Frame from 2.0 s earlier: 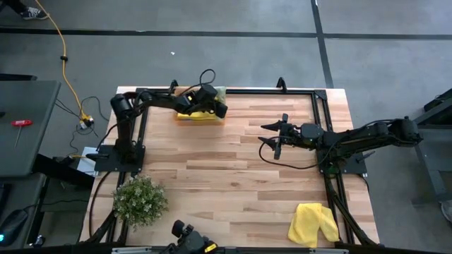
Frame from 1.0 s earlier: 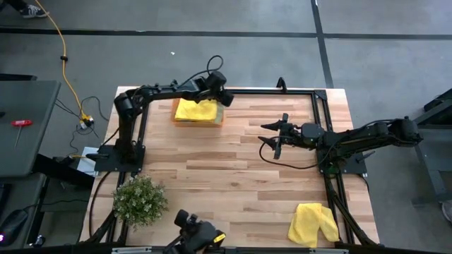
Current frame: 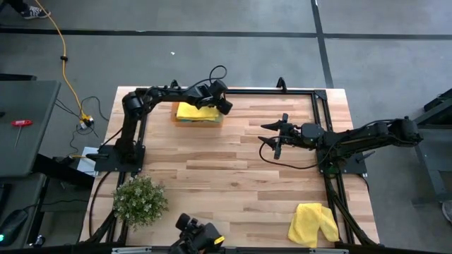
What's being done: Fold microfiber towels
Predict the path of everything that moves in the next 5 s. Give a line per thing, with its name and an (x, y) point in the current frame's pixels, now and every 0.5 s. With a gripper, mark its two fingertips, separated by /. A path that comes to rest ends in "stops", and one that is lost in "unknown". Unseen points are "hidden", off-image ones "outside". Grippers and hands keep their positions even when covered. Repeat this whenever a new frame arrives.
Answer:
yellow microfiber towel: (312, 224) (312, 224) (312, 224) (312, 224) (312, 224) (312, 224) (312, 224) (312, 224) (314, 224) (293, 210) (258, 185)
robot's left gripper: (216, 100)/(222, 103) (213, 83)/(219, 87) (216, 116)/(219, 123) (208, 134)/(209, 144) stops
robot's right gripper: (258, 136)/(260, 127) (258, 136)/(260, 127) (258, 136)/(260, 127) (255, 135)/(256, 124) (284, 195)/(286, 184) (295, 239)/(300, 229) (290, 249)/(294, 237) (291, 245)/(294, 233) (298, 243)/(301, 232) (292, 217)/(292, 216) (242, 186)/(242, 186)

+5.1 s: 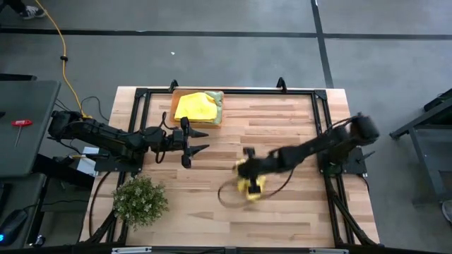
yellow microfiber towel: (251, 181) (234, 160) (234, 150) (236, 140) stops
robot's left gripper: (209, 136)/(209, 145) (211, 140)/(211, 149) (230, 151)/(229, 159) (225, 143)/(226, 151) (226, 133)/(229, 140) (229, 132)/(232, 139) (225, 135)/(227, 141) (224, 137)/(226, 142) (223, 139)/(225, 144) (224, 139)/(227, 144) (224, 135)/(228, 141)
robot's right gripper: (238, 176)/(238, 175) (243, 149)/(243, 149) (243, 146)/(243, 146) (245, 131)/(245, 130) stops

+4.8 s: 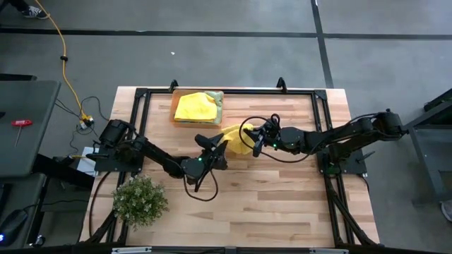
yellow microfiber towel: (237, 139) (237, 139) (237, 139) (237, 139) (237, 140) (238, 143) (241, 148) stops
robot's left gripper: (224, 135)/(228, 141) (225, 136)/(229, 143) (226, 137)/(229, 143) (225, 141)/(226, 143) (224, 142)/(225, 143) (230, 149)/(230, 149) (236, 161)/(236, 161) (232, 151)/(232, 151) (231, 149)/(231, 149) (231, 148)/(231, 148) (226, 145)/(226, 145)
robot's right gripper: (244, 129)/(244, 129) (244, 129)/(244, 129) (244, 129)/(244, 129) (244, 129)/(244, 129) (244, 129)/(244, 128) (246, 141)/(246, 141) (262, 160)/(263, 157) (256, 175)/(255, 167) (248, 188)/(247, 180) (241, 180)/(241, 172) (253, 180)/(253, 172)

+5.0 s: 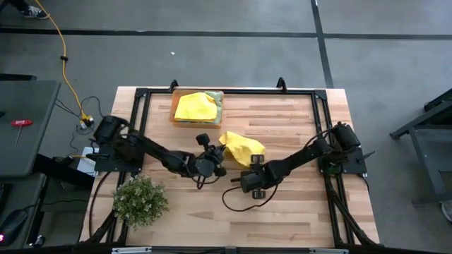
yellow microfiber towel: (242, 150) (237, 156) (235, 161) (235, 160) (234, 160) (234, 160) (236, 160) (242, 166) (249, 180) (248, 204) (245, 198)
robot's left gripper: (226, 145)/(226, 145) (219, 160)/(219, 160) (218, 170)/(218, 170) (219, 169)/(219, 169) (219, 169)/(219, 169) (219, 163)/(219, 163) (219, 157)/(219, 157) (220, 154)/(220, 154) (217, 173)/(217, 173) (211, 187)/(211, 187) (215, 168)/(215, 168)
robot's right gripper: (253, 180)/(253, 172) (279, 175)/(278, 168) (265, 181)/(267, 174) (257, 174)/(260, 167) (254, 176)/(257, 170) (256, 174)/(257, 172) (266, 168)/(266, 168) (281, 162)/(281, 162) (289, 175)/(289, 175) (294, 201)/(294, 201) (289, 185)/(289, 185)

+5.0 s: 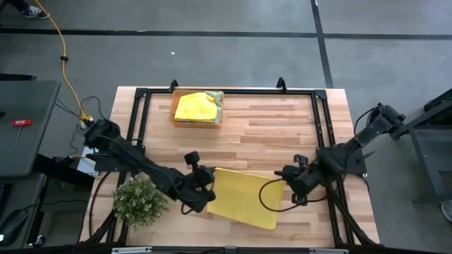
yellow microfiber towel: (245, 198) (247, 186) (247, 181) (247, 180) (247, 180) (247, 180) (248, 178) (245, 177) (245, 183) (244, 187) (243, 189)
robot's left gripper: (215, 168)/(215, 168) (217, 151)/(217, 151) (222, 144)/(222, 144) (222, 143)/(222, 143) (222, 144)/(222, 144) (222, 145)/(222, 145) (222, 143)/(222, 143) (222, 142)/(222, 142) (221, 163)/(221, 163) (213, 177)/(213, 177) (212, 183)/(212, 183)
robot's right gripper: (289, 185)/(289, 185) (286, 165)/(286, 165) (285, 163)/(286, 162) (284, 158)/(287, 151) (281, 154)/(285, 149) (279, 155)/(284, 152) (282, 153)/(282, 152) (273, 157)/(273, 157) (275, 174)/(275, 174) (275, 191)/(275, 191) (273, 198)/(273, 198)

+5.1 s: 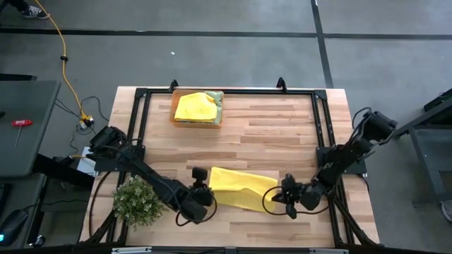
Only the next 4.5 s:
yellow microfiber towel: (243, 189) (242, 191) (242, 194) (242, 196) (241, 197) (241, 198) stops
robot's left gripper: (211, 188)/(211, 188) (209, 198)/(209, 198) (206, 193)/(206, 193) (205, 196)/(205, 196) (207, 202)/(207, 203) (204, 193)/(202, 200) (211, 178)/(210, 187) (214, 177)/(212, 186) (214, 179)/(213, 183) (213, 181)/(213, 181)
robot's right gripper: (272, 199)/(272, 199) (271, 203)/(271, 203) (274, 214)/(274, 214) (275, 211)/(275, 211) (275, 208)/(275, 205) (276, 197)/(276, 192) (274, 191)/(274, 185) (273, 189)/(273, 183) (276, 190)/(277, 185) (274, 193)/(274, 188)

